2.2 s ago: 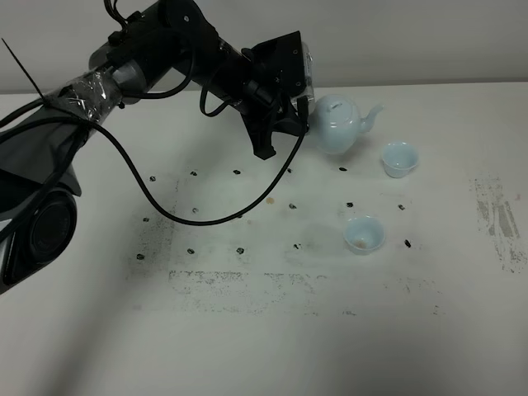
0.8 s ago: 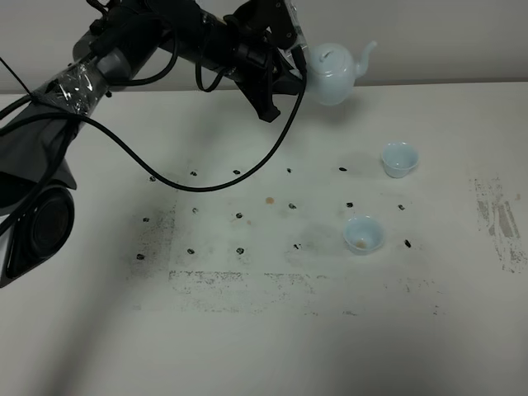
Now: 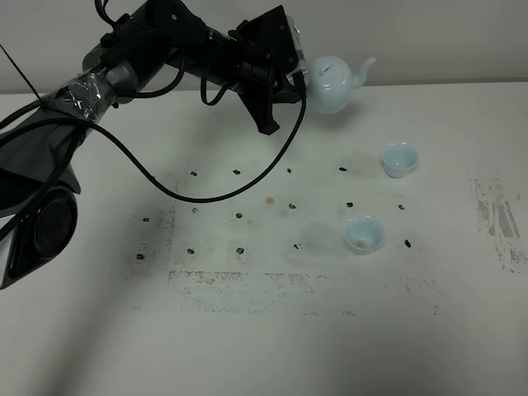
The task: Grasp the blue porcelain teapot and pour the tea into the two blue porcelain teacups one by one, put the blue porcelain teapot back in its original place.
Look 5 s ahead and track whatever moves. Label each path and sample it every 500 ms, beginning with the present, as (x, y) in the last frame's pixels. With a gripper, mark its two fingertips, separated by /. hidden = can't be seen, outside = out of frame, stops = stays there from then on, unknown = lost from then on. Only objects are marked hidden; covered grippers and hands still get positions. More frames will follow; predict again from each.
blue porcelain teapot: (330, 85) (327, 108) (334, 115) (344, 105) (353, 95) (354, 92) (345, 106) (342, 116) (341, 117) (340, 116) (339, 108)
black robot gripper: (302, 97)/(302, 88) (298, 115)/(299, 108) (308, 122)/(307, 115) (317, 114)/(316, 106) (324, 106)/(324, 98) (326, 104)/(326, 96) (317, 114)/(316, 107) (312, 121)/(313, 114) (311, 121)/(313, 114) (309, 118)/(311, 111) (308, 110)/(310, 102)

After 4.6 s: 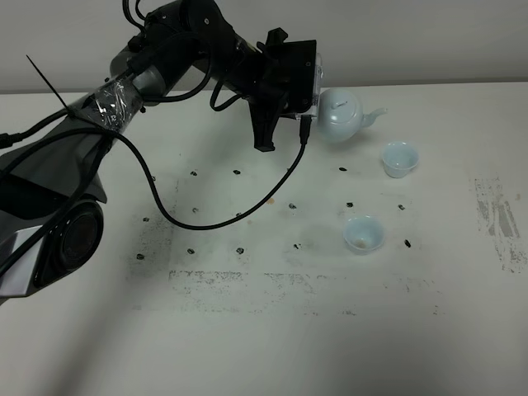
blue porcelain teapot: (340, 116) (338, 106) (347, 115) (343, 123) (351, 119) (353, 121) (353, 122) (351, 124) (349, 122) (346, 120) (346, 118)
black robot gripper: (309, 118)/(310, 111) (308, 108)/(309, 100) (318, 116)/(319, 108) (314, 122)/(317, 114) (323, 116)/(325, 108) (324, 116)/(326, 109) (324, 115)/(327, 108) (324, 114)/(328, 107) (322, 111)/(326, 104) (320, 108)/(324, 101) (320, 106)/(324, 99)

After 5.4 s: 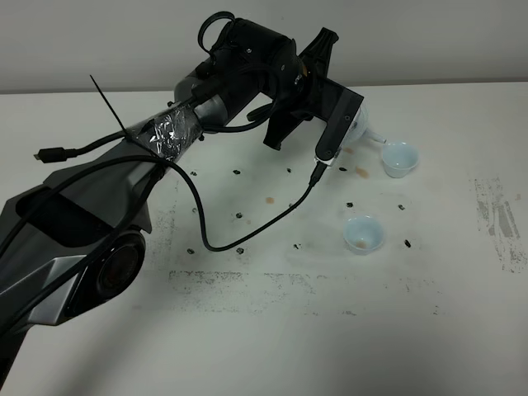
blue porcelain teapot: (346, 116) (347, 117) (349, 115) (349, 111) (346, 110) (354, 107) (355, 106) (355, 106) (361, 108) (352, 94) (338, 88)
black robot gripper: (321, 104)/(325, 97) (323, 104)/(327, 97) (325, 102)/(329, 96) (326, 98)/(330, 91) (324, 97)/(328, 90) (331, 94)/(335, 88) (332, 93)/(337, 86) (332, 92)/(337, 85) (336, 98)/(340, 92) (325, 95)/(327, 88) (310, 99)/(311, 91)

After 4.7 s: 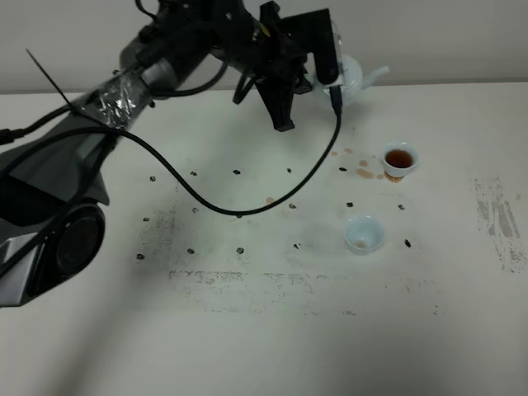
blue porcelain teapot: (340, 80) (337, 95) (339, 106) (341, 116) (344, 126) (378, 130) (379, 105) (351, 136) (343, 152) (336, 167) (332, 178)
black robot gripper: (312, 88)/(314, 81) (309, 107)/(309, 99) (310, 116)/(310, 108) (313, 123)/(313, 115) (315, 130)/(316, 122) (346, 131)/(349, 123) (344, 108)/(346, 100) (317, 134)/(321, 125) (311, 146)/(315, 138) (304, 158)/(309, 151) (301, 167)/(306, 159)

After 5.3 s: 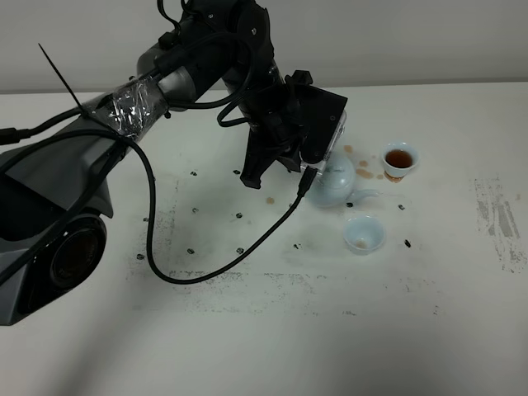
blue porcelain teapot: (332, 179) (340, 179) (316, 185) (308, 199) (304, 201) (305, 197) (317, 194) (316, 185) (320, 183) (324, 182) (332, 182)
black robot gripper: (301, 168)/(306, 161) (307, 170)/(312, 162) (284, 173)/(289, 166) (277, 185)/(282, 177) (276, 188)/(281, 181) (278, 185)/(283, 178) (289, 181)/(294, 174) (289, 172)/(294, 165) (294, 169)/(300, 162) (300, 166)/(305, 159) (308, 167)/(313, 160)

